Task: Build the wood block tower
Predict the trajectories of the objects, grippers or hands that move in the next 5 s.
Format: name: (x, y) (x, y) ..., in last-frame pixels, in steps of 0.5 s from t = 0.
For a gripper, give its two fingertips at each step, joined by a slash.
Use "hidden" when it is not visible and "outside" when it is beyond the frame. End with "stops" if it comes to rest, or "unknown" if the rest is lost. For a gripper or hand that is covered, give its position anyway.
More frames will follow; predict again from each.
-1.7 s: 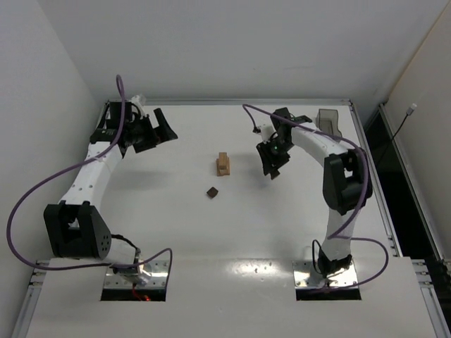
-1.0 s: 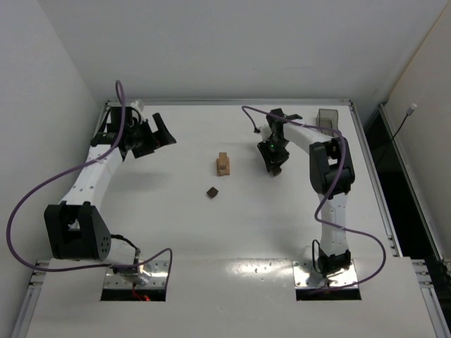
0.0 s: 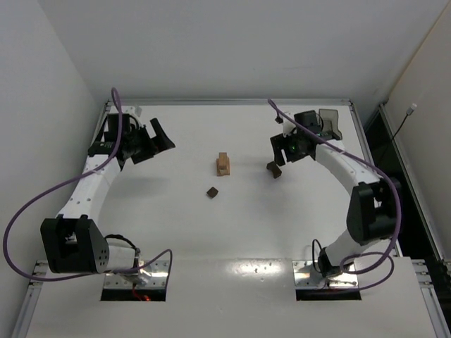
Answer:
long dark brown wood block: (274, 170) (274, 170) (274, 170) (274, 170) (274, 170) (274, 170) (275, 170) (269, 150) (244, 146) (225, 151) (220, 158)
robot's left gripper: (155, 154)/(175, 146) (157, 156)/(176, 148) (157, 156)/(176, 147) (158, 156)/(176, 147) (158, 155)/(176, 146) (158, 155)/(176, 146) (158, 155)/(177, 146) (155, 162)/(174, 152) (151, 164)/(170, 153) stops
robot's right gripper: (276, 162)/(289, 156) (270, 173)/(282, 167) (268, 169)/(279, 164) (270, 172)/(280, 167) (271, 170)/(280, 166) (271, 171)/(279, 168) (273, 171)/(277, 169) (271, 156)/(276, 155) (238, 142)/(243, 142) (222, 151)/(227, 151) (218, 157)/(223, 157)

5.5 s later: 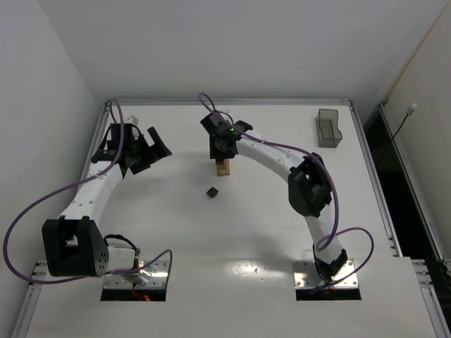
robot's left gripper: (152, 164)/(171, 153) (153, 164)/(172, 153) (153, 164)/(172, 153) (153, 164)/(172, 152) (154, 163)/(172, 152) (154, 163)/(173, 152) (155, 169)/(174, 159) (167, 189)/(185, 180) (185, 154)/(189, 153) (201, 155)/(203, 155) (207, 156)/(211, 156)
robot's right gripper: (216, 157)/(221, 157) (216, 157)/(222, 158) (218, 156)/(223, 156) (219, 155)/(224, 156) (220, 158)/(225, 159) (213, 158)/(229, 158) (214, 160)/(236, 156) (268, 155)/(280, 148) (283, 157)/(295, 151) (290, 155)/(303, 149) (290, 155)/(303, 149)

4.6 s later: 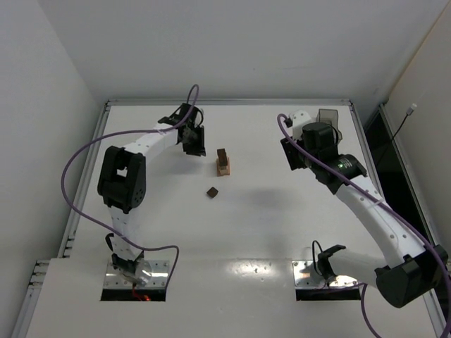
robot's left gripper: (203, 155)/(206, 155) (208, 156)/(214, 156) (211, 156)/(218, 156) (205, 158)/(208, 158) (206, 171)/(214, 175) (197, 194)/(203, 208) (215, 198)/(223, 206) (214, 187)/(221, 193) (212, 189)/(220, 195) (208, 190)/(217, 196) (211, 191)/(215, 194)
robot's right gripper: (290, 155)/(303, 149) (290, 155)/(303, 149) (289, 156)/(301, 150) (288, 157)/(301, 151) (287, 170)/(299, 161) (293, 173)/(306, 164) stops

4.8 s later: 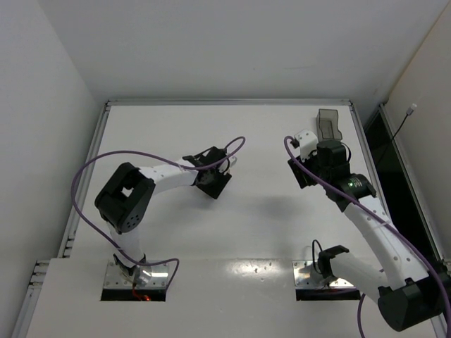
small dark brown wood block: hidden hidden (226, 186) (221, 174) (222, 172) (229, 179) (233, 184) stops
robot's left gripper: (209, 190)/(217, 196) (213, 191)/(216, 194) (232, 184)/(234, 185) (225, 174)/(225, 173) (222, 173)/(221, 171) (229, 180)/(229, 177) (233, 187)/(233, 183) (235, 189)/(235, 186) stops
robot's right gripper: (296, 173)/(309, 165) (296, 173)/(309, 165) (285, 180)/(303, 165) (264, 186)/(275, 164) (246, 194)/(250, 174) (239, 197)/(241, 188) (239, 190)/(241, 183) (238, 190)/(239, 184) (237, 190)/(239, 183) (237, 190)/(238, 185) (236, 192)/(236, 188)

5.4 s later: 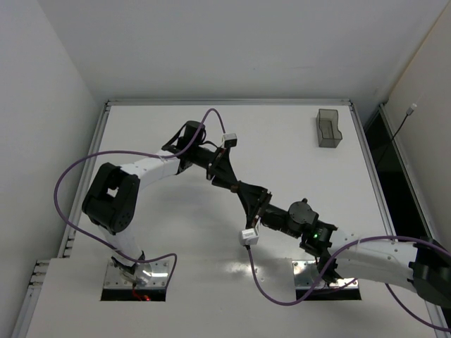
small dark brown wood block: (235, 187) (240, 189) (234, 167) (227, 142) (224, 147) (223, 152) stops
robot's left gripper: (235, 190)/(236, 186) (222, 191)/(224, 176) (154, 165)/(166, 152) (138, 170)/(156, 158) (138, 171)/(156, 159) (139, 172)/(156, 160) (140, 172)/(157, 160) (140, 172)/(157, 160) (141, 172)/(158, 160) (141, 174)/(158, 162) (141, 172)/(162, 165)
robot's right gripper: (236, 192)/(236, 188) (239, 193)/(240, 189) (237, 173)/(240, 167) (224, 141)/(229, 140) (224, 153)/(229, 153) (219, 152)/(225, 152) (220, 152)/(225, 152) (221, 151)/(226, 151) (219, 152)/(225, 152) (213, 152)/(229, 151) (240, 146)/(264, 137)

